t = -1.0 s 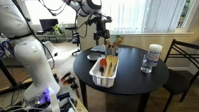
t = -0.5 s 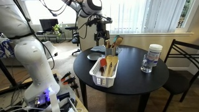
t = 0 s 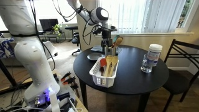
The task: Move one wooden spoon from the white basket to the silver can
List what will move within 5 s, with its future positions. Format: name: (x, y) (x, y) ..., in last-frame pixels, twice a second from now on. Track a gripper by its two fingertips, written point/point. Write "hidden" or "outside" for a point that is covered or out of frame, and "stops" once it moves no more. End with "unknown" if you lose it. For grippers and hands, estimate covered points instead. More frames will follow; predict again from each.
light wooden spoon: (113, 66) (113, 66) (113, 66) (113, 66) (113, 65) (113, 65) (112, 62) (112, 57) (114, 48) (115, 37) (116, 33)
red silicone spatula: (104, 66) (104, 66) (104, 66) (104, 66) (104, 66) (104, 67) (104, 68) (103, 70) stops
gripper: (109, 52)/(104, 52) (112, 52)/(110, 52) (114, 55)/(114, 54) (115, 57)/(116, 57) (115, 58)/(116, 58) (115, 58)/(115, 58) (114, 55)/(114, 55) (114, 46)/(114, 46) (115, 37)/(115, 37) (114, 24)/(114, 24) (113, 22)/(113, 22)

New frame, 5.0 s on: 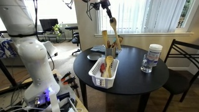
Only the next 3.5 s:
light wooden spoon: (116, 33) (111, 30) (107, 30) (107, 36) (108, 41) (108, 43) (107, 46) (107, 46)
gripper: (113, 22)/(113, 22) (108, 20)/(108, 20) (103, 18)/(103, 18) (105, 25)/(105, 25) (106, 30)/(106, 30) (106, 35)/(106, 32) (107, 33)/(107, 29) (107, 29)/(107, 25)

